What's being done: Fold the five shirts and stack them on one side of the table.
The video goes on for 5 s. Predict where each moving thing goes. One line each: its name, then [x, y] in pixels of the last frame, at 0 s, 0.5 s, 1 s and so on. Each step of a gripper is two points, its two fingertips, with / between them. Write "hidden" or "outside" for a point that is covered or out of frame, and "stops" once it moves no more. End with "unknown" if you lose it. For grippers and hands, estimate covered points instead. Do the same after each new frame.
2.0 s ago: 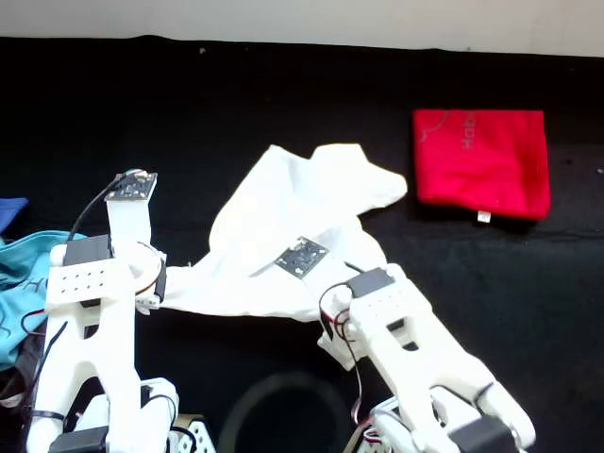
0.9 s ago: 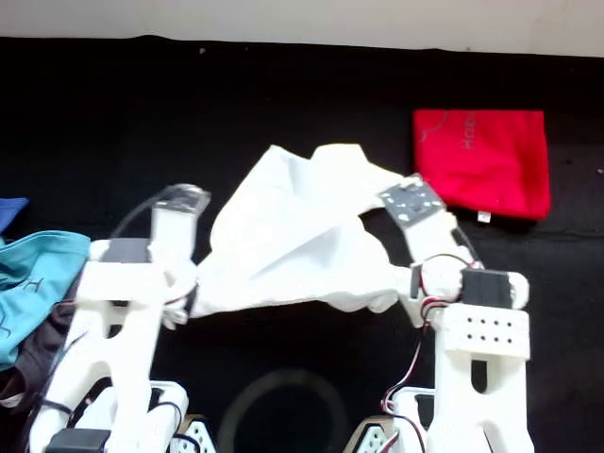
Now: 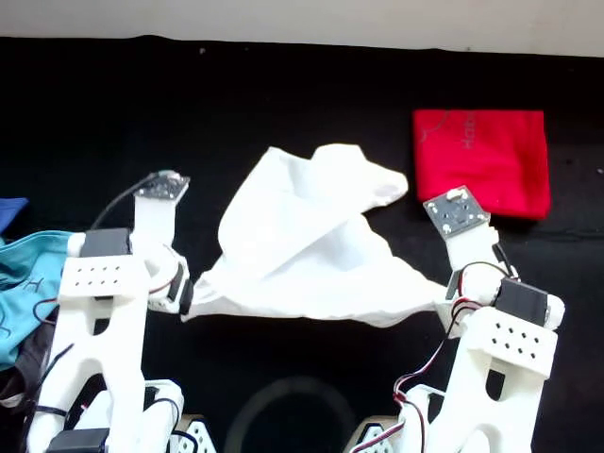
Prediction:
white printed T-shirt: [307, 248] [303, 254] [303, 256] [294, 256] [294, 261] stops
left gripper: [186, 316]/[170, 308] [232, 281]/[211, 274] [232, 293]/[212, 286] [164, 277]/[146, 272] [161, 295]/[137, 284] [183, 341]/[162, 323] [201, 344]/[176, 330] [208, 344]/[181, 330] [215, 344]/[187, 330] [215, 345]/[187, 331] [211, 347]/[183, 333]
right gripper: [447, 298]/[452, 296] [438, 300]/[443, 298] [434, 308]/[439, 305] [434, 304]/[439, 301] [430, 315]/[435, 312] stops

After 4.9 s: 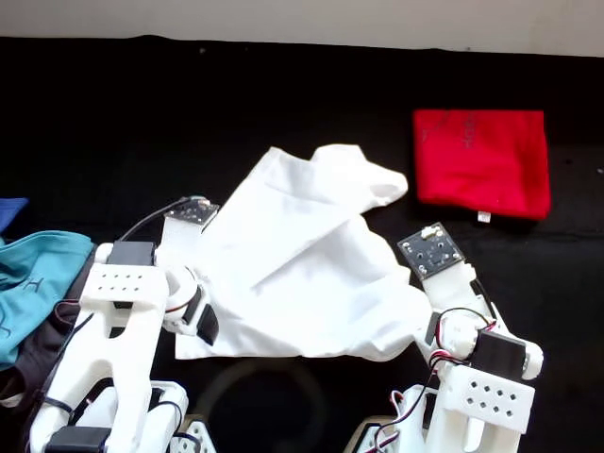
white printed T-shirt: [296, 265] [296, 265] [296, 259] [307, 240] [322, 220] [333, 219] [340, 246] [348, 273] [336, 273] [318, 256] [304, 236]
left gripper: [211, 345]/[184, 331] [209, 356]/[181, 340] [194, 333]/[187, 328] [189, 272]/[182, 268] [169, 224]/[159, 218] [147, 203]/[134, 196] [124, 222]/[104, 217] [101, 241]/[74, 238] [111, 234]/[85, 231] [137, 194]/[118, 191] [162, 150]/[153, 147]
right gripper: [427, 318]/[431, 315] [427, 318]/[431, 315] [430, 312]/[435, 309] [453, 272]/[459, 270] [498, 198]/[506, 194] [536, 169]/[544, 165] [562, 208]/[570, 204] [587, 247]/[596, 243] [561, 187]/[569, 181] [505, 124]/[512, 119] [439, 116]/[445, 113]

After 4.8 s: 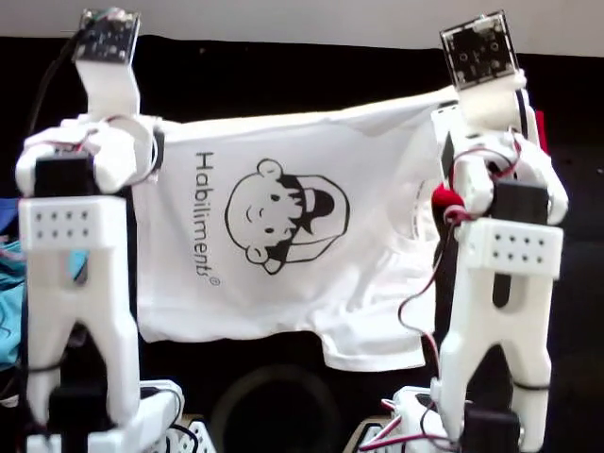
white printed T-shirt: [307, 236] [300, 237] [296, 242] [294, 253] [296, 262] [297, 265] [297, 267] [297, 267] [297, 267] [297, 262] [297, 259]
left gripper: [158, 146]/[148, 143] [168, 156]/[160, 154] [165, 187]/[159, 183] [151, 233]/[146, 228] [151, 278]/[145, 273] [156, 295]/[146, 288] [157, 267]/[142, 259] [163, 226]/[145, 220] [184, 207]/[167, 205] [165, 201]/[157, 200] [142, 180]/[129, 183]
right gripper: [456, 106]/[462, 103] [413, 131]/[419, 129] [394, 167]/[400, 165] [395, 235]/[401, 233] [396, 297]/[402, 295] [394, 330]/[401, 327] [396, 323]/[409, 317] [399, 286]/[418, 279] [386, 219]/[408, 214] [389, 201]/[399, 199] [393, 189]/[408, 185]

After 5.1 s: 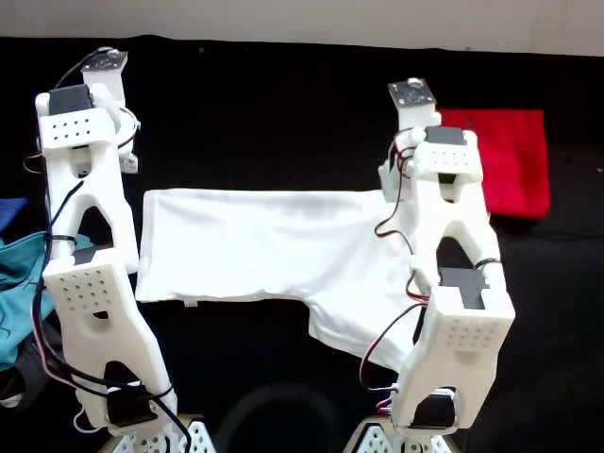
left gripper: [138, 175]/[123, 179] [143, 197]/[126, 196] [160, 252]/[143, 248] [169, 272]/[154, 268] [168, 262]/[153, 258] [163, 271]/[150, 268] [167, 273]/[157, 271] stops
right gripper: [394, 186]/[411, 182] [387, 207]/[406, 203] [368, 264]/[387, 256] [363, 284]/[380, 276] [367, 277]/[383, 271] [350, 304]/[367, 295] [357, 298]/[375, 290] [379, 296]/[394, 289] [401, 293]/[414, 288] [378, 319]/[392, 312] [366, 334]/[381, 326]

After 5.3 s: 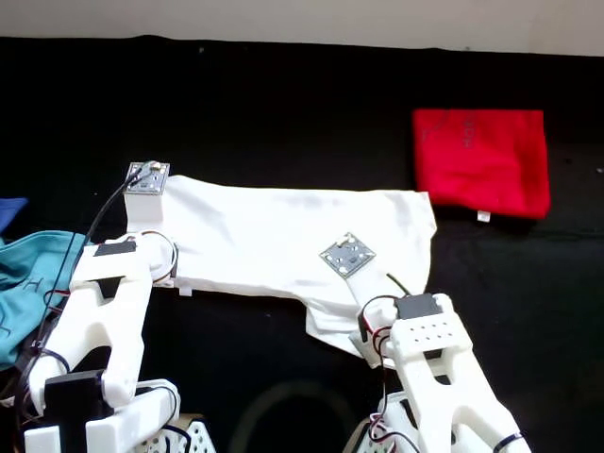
right gripper: [368, 333]/[384, 325] [368, 315]/[385, 307] [367, 319]/[384, 311] [366, 323]/[383, 315] [371, 323]/[387, 315] [383, 313]/[399, 306] [383, 305]/[400, 297] [381, 296]/[399, 288] [387, 297]/[405, 289] [399, 304]/[415, 296] [393, 322]/[411, 314]

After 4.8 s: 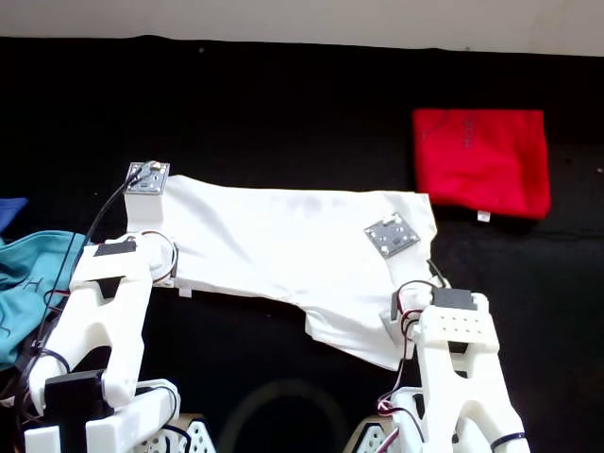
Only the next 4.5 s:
white printed T-shirt: [293, 254] [293, 254] [293, 254] [293, 254] [293, 254] [293, 254] [293, 252] [290, 245] [287, 238] [285, 234]
right gripper: [396, 319]/[413, 311] [388, 327]/[406, 319] [368, 331]/[386, 321] [366, 344]/[384, 332] [358, 347]/[375, 335] [351, 357]/[364, 347] [361, 340]/[366, 337] [368, 296]/[373, 292] [371, 256]/[376, 252] [361, 224]/[366, 220]

